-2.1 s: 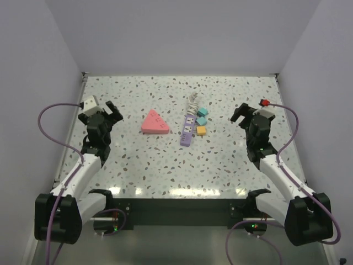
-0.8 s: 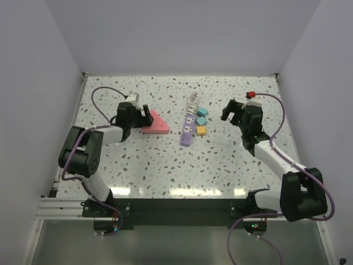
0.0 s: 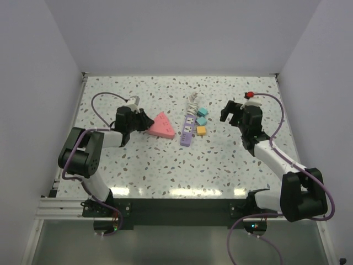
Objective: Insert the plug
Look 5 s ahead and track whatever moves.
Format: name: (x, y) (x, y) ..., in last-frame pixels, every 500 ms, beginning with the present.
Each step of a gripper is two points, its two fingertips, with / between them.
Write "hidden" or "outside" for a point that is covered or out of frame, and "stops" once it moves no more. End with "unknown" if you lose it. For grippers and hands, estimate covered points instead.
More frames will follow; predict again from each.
pink triangular power socket: (162, 127) (166, 130) stops
yellow cube plug: (201, 131) (201, 131) (201, 131) (201, 131) (201, 131) (201, 131) (200, 132) (199, 132) (197, 131) (191, 119) (176, 120)
robot's left gripper: (151, 122)/(154, 122) (158, 123)/(158, 123) (155, 126)/(161, 127) (152, 122)/(163, 124) (161, 124)/(172, 130) (163, 124)/(175, 132) (164, 124)/(177, 132) (164, 125)/(177, 133) (167, 127)/(179, 137) (151, 123)/(168, 129) (140, 129)/(157, 131)
robot's right gripper: (222, 111)/(239, 114) (201, 119)/(218, 118) (199, 125)/(214, 124) (197, 129)/(211, 127) (197, 127)/(204, 126) (195, 129)/(205, 127) (196, 131)/(204, 129) (197, 128)/(200, 127) (197, 128)/(201, 127) (191, 115)/(195, 114) (176, 116)/(180, 115)

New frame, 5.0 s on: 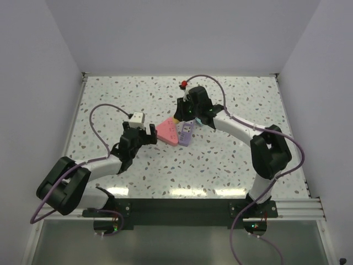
yellow cube plug: (176, 120) (173, 121) (172, 120) (171, 120) (171, 120) (171, 120) (171, 119) (170, 119) (168, 118) hidden hidden
robot's left gripper: (139, 129)/(157, 131) (144, 131)/(161, 134) (145, 131)/(161, 134) (146, 130)/(162, 132) (147, 129)/(163, 132) (148, 129)/(163, 132) (151, 129)/(163, 132) (153, 129)/(164, 131) (155, 127)/(160, 128) stops
robot's right gripper: (176, 116)/(180, 115) (173, 117)/(177, 116) (171, 117)/(175, 116) (170, 116)/(175, 115) (170, 116)/(174, 115) (170, 116)/(174, 115) (169, 117)/(174, 116) (168, 117)/(172, 116) (167, 117)/(171, 116) stops

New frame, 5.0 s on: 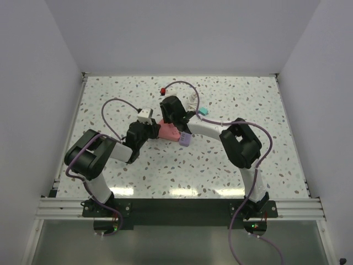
robot's left gripper: (157, 124)/(161, 125) (153, 126)/(166, 129) (152, 129)/(165, 132) (156, 125)/(169, 130) (146, 126)/(161, 129) (146, 126)/(161, 129) (147, 126)/(161, 129) (148, 126)/(162, 130) (161, 130)/(174, 138) (164, 130)/(177, 140) (166, 129)/(177, 137)
robot's right gripper: (164, 117)/(169, 116) (163, 117)/(168, 116) (159, 125)/(172, 120) (162, 122)/(177, 116) (192, 115)/(208, 113) (197, 122)/(212, 120) (196, 123)/(209, 120) (197, 122)/(205, 120) (187, 123)/(194, 121) (171, 133)/(177, 131) (167, 135)/(173, 132)

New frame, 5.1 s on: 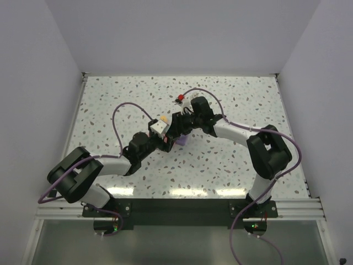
light teal cube plug: hidden hidden hidden hidden (164, 133) (168, 129) (172, 127) (172, 129) (170, 131) (169, 130) (167, 129)
robot's left gripper: (166, 129)/(177, 137) (168, 131)/(174, 136) (167, 131)/(174, 136) (163, 131)/(170, 136) (160, 130)/(168, 135) (156, 128)/(171, 138) (144, 128)/(161, 135) (139, 128)/(156, 131) (144, 128)/(159, 131) (146, 128)/(159, 130) (148, 128)/(159, 131)
robot's right gripper: (166, 135)/(172, 132) (166, 134)/(171, 132) (162, 135)/(169, 131) (162, 133)/(167, 131) (162, 130)/(164, 130) (165, 128)/(167, 127) (174, 119)/(178, 118) (169, 126)/(174, 124) (169, 127)/(174, 125) (167, 125)/(172, 123) (166, 125)/(171, 123)

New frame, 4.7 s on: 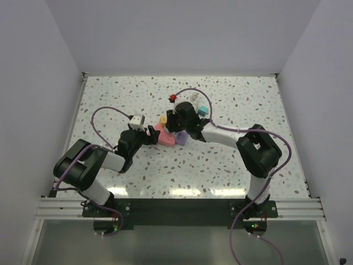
robot's right gripper: (167, 125)/(172, 123) (165, 124)/(170, 123) (165, 124)/(170, 122) (164, 124)/(170, 122) (164, 124)/(169, 122) (163, 125)/(168, 122) (162, 125)/(167, 123) (162, 127)/(167, 124) (159, 128)/(164, 126) (160, 129)/(165, 127) (160, 131)/(165, 129)

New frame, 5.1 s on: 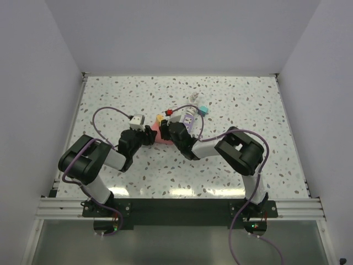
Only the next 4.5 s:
pink triangular power socket: (162, 133) (160, 133) (160, 133) (164, 133) (165, 134) (166, 136) stops
yellow cube plug: (159, 119) (157, 119) (157, 119) (162, 118) (164, 118) (167, 121) stops
robot's left gripper: (149, 129)/(157, 131) (143, 127)/(157, 129) (141, 125)/(155, 127) (140, 125)/(155, 127) (140, 126)/(155, 129) stops
robot's right gripper: (160, 131)/(165, 129) (157, 129)/(162, 127) (159, 128)/(163, 127) (164, 128)/(169, 127) (165, 130)/(175, 127) (167, 135)/(180, 130) (186, 114)/(199, 113) (196, 111)/(209, 112) (197, 108)/(210, 110) (202, 110)/(209, 111)

